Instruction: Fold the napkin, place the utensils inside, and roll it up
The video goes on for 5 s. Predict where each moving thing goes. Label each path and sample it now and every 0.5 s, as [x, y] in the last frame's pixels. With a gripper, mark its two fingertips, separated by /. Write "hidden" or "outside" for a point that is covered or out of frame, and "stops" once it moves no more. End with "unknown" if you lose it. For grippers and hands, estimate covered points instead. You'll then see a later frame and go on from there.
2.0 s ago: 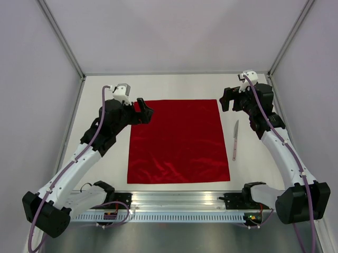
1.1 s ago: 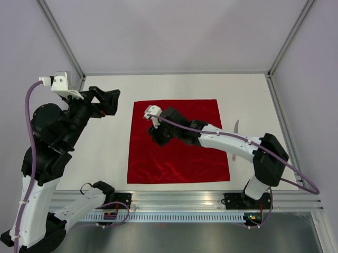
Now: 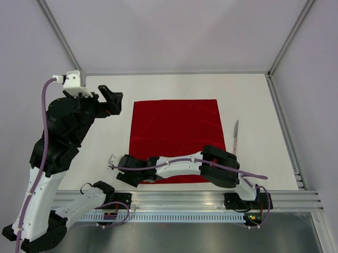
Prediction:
red cloth napkin: [178, 142] [178, 142] [178, 142] [179, 141] [179, 140] [182, 137] [186, 134] [190, 131] [191, 130] stops
robot's left gripper: [100, 94]/[122, 93] [102, 96]/[123, 95] [102, 97]/[123, 96] [103, 98]/[124, 97] [103, 97]/[124, 96] [103, 98]/[124, 97] [109, 100]/[130, 100] [112, 99]/[132, 99] stops
robot's right gripper: [130, 180]/[133, 172] [127, 183]/[130, 174] [126, 184]/[129, 176] [129, 176]/[129, 175] [129, 168]/[129, 168] [148, 143]/[148, 143] [169, 125]/[169, 125] [183, 116]/[183, 116] [192, 111]/[192, 111] [199, 108]/[199, 108] [201, 103]/[201, 103]

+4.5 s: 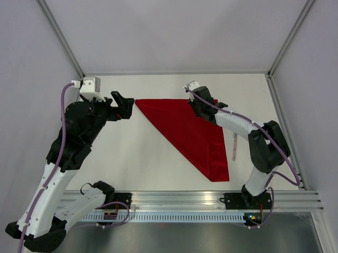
red cloth napkin: [192, 129] [193, 128] [194, 127] stops
robot's left gripper: [113, 99]/[133, 98] [114, 100]/[134, 100] [115, 100]/[134, 100] [116, 100]/[135, 100] [116, 100]/[135, 100] [116, 101]/[136, 101] [117, 101]/[136, 101] [118, 100]/[137, 100] [118, 101]/[137, 101] [118, 102]/[137, 102] [120, 103]/[139, 104]
robot's right gripper: [199, 108]/[199, 108] [201, 102]/[201, 102] [204, 100]/[204, 100] [207, 97]/[207, 97] [208, 96]/[208, 96] [208, 94]/[208, 94] [209, 93]/[209, 93] [210, 93]/[210, 93] [211, 93]/[211, 93] [208, 95]/[217, 90] [228, 114]/[236, 112]

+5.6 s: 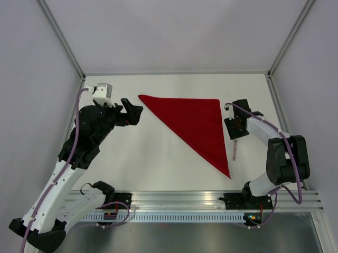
table knife with pink handle: [236, 140] [236, 140] [235, 134] [234, 124] [228, 117] [199, 118] [183, 130] [181, 130] stops
robot's right gripper: [232, 138]/[239, 136] [233, 143]/[239, 141] [235, 136]/[236, 136] [234, 124]/[235, 123] [231, 117]/[232, 117] [198, 119]/[199, 119] [183, 131]/[184, 130] [181, 131]/[182, 130] stops

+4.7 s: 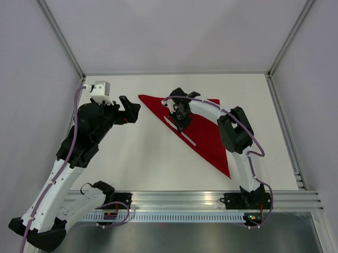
robot's left gripper: [120, 105]/[139, 105] [120, 105]/[139, 105] [121, 106]/[139, 106] [124, 104]/[142, 104] [171, 126]/[185, 136] [204, 157]/[211, 174] [220, 167]/[224, 183] [227, 170]/[229, 183] [228, 173]/[230, 179] [229, 172]/[229, 172] [217, 141]/[217, 141]
robot's right gripper: [180, 131]/[181, 131] [180, 132]/[180, 131] [179, 132]/[181, 131] [176, 125]/[181, 121] [235, 90]/[244, 90] [244, 92]/[253, 93] [242, 95]/[249, 95] [240, 96]/[246, 96] stops

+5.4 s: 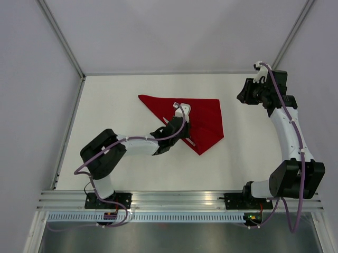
robot's left gripper: [191, 126]/[191, 126] [178, 121]/[178, 121] [172, 119]/[172, 119] [168, 124]/[168, 124] [169, 121]/[169, 121] [164, 120]/[170, 120] [146, 111]/[155, 107] [141, 108]/[147, 103] [142, 103]/[146, 99] [144, 99]/[144, 99] [154, 95]/[154, 95]
robot's right gripper: [238, 96]/[242, 96] [235, 97]/[239, 97] [233, 98]/[237, 97] [231, 99]/[234, 99] [231, 99]/[234, 99] [228, 100]/[232, 99] [228, 100]/[232, 100] [227, 101]/[231, 101] stops

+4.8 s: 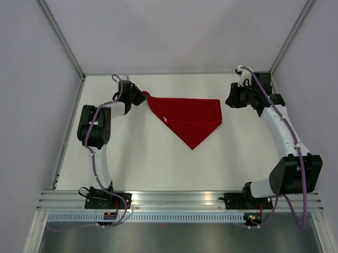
red cloth napkin: [189, 116] [191, 118] [196, 121] [199, 123] [200, 124] [200, 124] [200, 125] [200, 125] [200, 125] [200, 125] [196, 123]
robot's left gripper: [148, 96]/[148, 96] [172, 101]/[172, 101] [189, 125]/[189, 125] [190, 134]/[190, 134] [192, 138]/[192, 138] [193, 139]/[196, 142] [194, 141]/[197, 145] [198, 132]/[203, 137] [169, 102]/[176, 103] [165, 113]/[171, 112] [165, 119]/[170, 118]
robot's right gripper: [226, 102]/[230, 101] [224, 102]/[227, 102] [223, 104]/[226, 103] [222, 104]/[225, 104] [221, 105]/[224, 104] [220, 107]/[223, 106] [219, 108]/[222, 107] [220, 110]/[223, 109] [220, 128]/[222, 128] [223, 131]/[226, 131] [218, 121]/[221, 121]

